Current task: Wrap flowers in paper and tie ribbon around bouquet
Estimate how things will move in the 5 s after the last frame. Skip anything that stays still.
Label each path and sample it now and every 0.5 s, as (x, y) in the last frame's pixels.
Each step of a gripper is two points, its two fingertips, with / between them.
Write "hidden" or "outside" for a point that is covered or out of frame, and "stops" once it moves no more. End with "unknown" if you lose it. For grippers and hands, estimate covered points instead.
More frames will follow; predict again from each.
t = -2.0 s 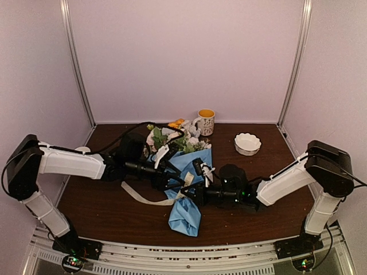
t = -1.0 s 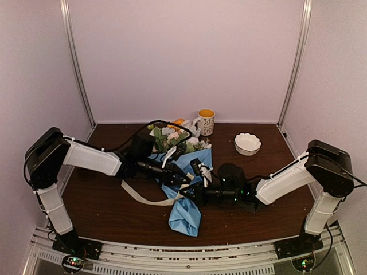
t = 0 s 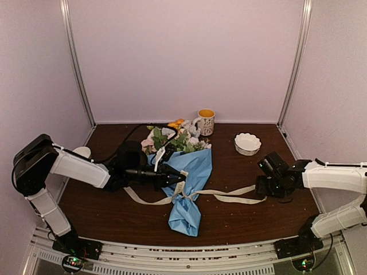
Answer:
cream printed ribbon: (194, 195) (194, 195) (186, 193) (179, 190) (171, 188) (169, 189) (168, 191) (167, 191) stops
robot's left gripper: (185, 178)/(185, 178) (184, 179)/(184, 179) (184, 182)/(185, 182) (179, 192)/(179, 193) (179, 191)/(179, 191) (179, 191)/(179, 191) (180, 191)/(180, 191) (180, 192)/(180, 193) (161, 167)/(169, 177) (141, 180)/(154, 185) (150, 176)/(159, 179)
robot's right gripper: (256, 188)/(271, 190) (261, 194)/(268, 195) (249, 152)/(249, 152) (162, 142)/(162, 142) (163, 146)/(178, 145) (176, 178)/(183, 175) (173, 186)/(179, 182) (177, 188)/(177, 188) stops

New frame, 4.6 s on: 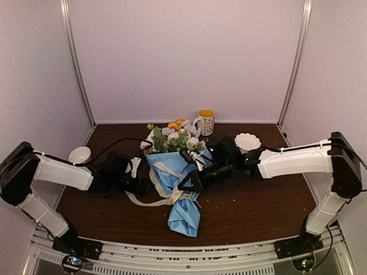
cream printed ribbon: (165, 189) (165, 189) (161, 194) (165, 197) (170, 202) (176, 206) (175, 204) (177, 205) stops
robot's left gripper: (143, 183)/(154, 186) (155, 179)/(157, 179) (142, 185)/(143, 185) (146, 206)/(146, 206) (175, 214)/(175, 214) (218, 207)/(216, 217) (195, 179)/(198, 203) (158, 168)/(164, 177) (167, 182)/(173, 192) (178, 186)/(178, 187) (177, 188)/(177, 189)
robot's right gripper: (179, 187)/(179, 187) (180, 187)/(180, 187) (181, 182)/(181, 182) (177, 173)/(177, 173) (176, 174)/(176, 174) (177, 176)/(177, 176) (177, 176)/(177, 176) (176, 177)/(176, 177) (173, 180)/(173, 180) (171, 180)/(171, 180) (183, 175)/(188, 174)

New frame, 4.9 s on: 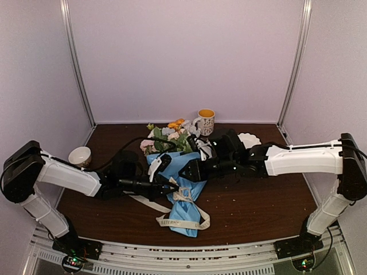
robot's left gripper: (178, 188)/(178, 188) (177, 188)/(177, 189) (177, 189)/(177, 189) (175, 189)/(175, 189) (169, 189)/(172, 191) (150, 179)/(158, 186) (164, 170)/(170, 189) (184, 182)/(183, 203) (184, 188)/(184, 200) (186, 186)/(187, 191) (186, 188)/(186, 189)
robot's right gripper: (180, 173)/(185, 173) (186, 189)/(191, 188) (187, 190)/(187, 189) (190, 185)/(190, 185) (193, 190)/(193, 190) (192, 189)/(192, 189) stops

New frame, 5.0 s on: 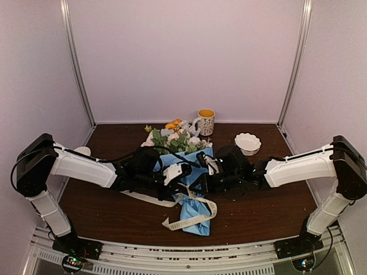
robot's left gripper: (186, 187)/(186, 190) (179, 180)/(182, 195) (174, 183)/(178, 203) (173, 180)/(176, 195) (173, 190)/(174, 193) (170, 195)/(170, 195) (166, 203)/(166, 203) (160, 198)/(164, 209) (159, 192)/(165, 207) (162, 185)/(168, 203) (182, 178)/(184, 197)

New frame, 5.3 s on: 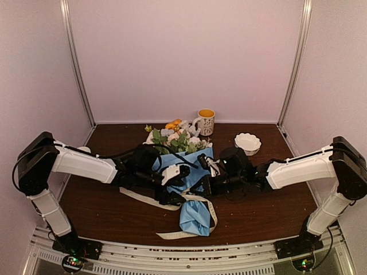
cream printed ribbon: (183, 209) (183, 208) (182, 207) (182, 206) (182, 205) (182, 205) (182, 205) (182, 205) (182, 203) (182, 199) (182, 198)
robot's left gripper: (183, 185)/(185, 200) (185, 184)/(187, 196) (187, 186)/(189, 191) (189, 188)/(189, 188) (186, 188)/(186, 188) (186, 186)/(186, 186) (186, 186)/(186, 186) (186, 186)/(186, 186) (181, 180)/(185, 191) (173, 176)/(178, 193) (169, 183)/(172, 192)
robot's right gripper: (191, 190)/(191, 190) (190, 191)/(190, 191) (189, 191)/(189, 191) (193, 183)/(197, 183) (194, 180)/(196, 180) (189, 187)/(190, 186) (187, 188)/(190, 188) (189, 188)/(189, 188) (191, 186)/(191, 186) (192, 183)/(192, 183) (192, 182)/(192, 182)

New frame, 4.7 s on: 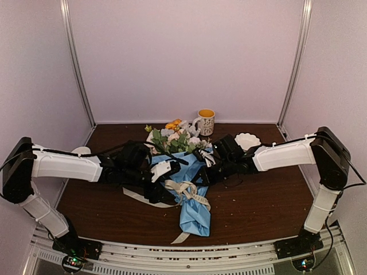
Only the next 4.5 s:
robot's left gripper: (171, 181)/(174, 198) (172, 186)/(172, 187) (167, 193)/(167, 193) (159, 201)/(159, 202) (157, 202)/(157, 202) (155, 204)/(155, 204) (153, 201)/(153, 201) (145, 196)/(152, 201) (125, 169)/(143, 178) (106, 152)/(127, 154)
robot's right gripper: (192, 183)/(192, 183) (192, 182)/(192, 182) (206, 180)/(206, 180) (232, 195)/(232, 195) (235, 193)/(235, 193) (229, 192)/(229, 192) (229, 196)/(229, 196) (229, 195)/(235, 197) (244, 167)/(261, 174) (254, 160)/(271, 168)

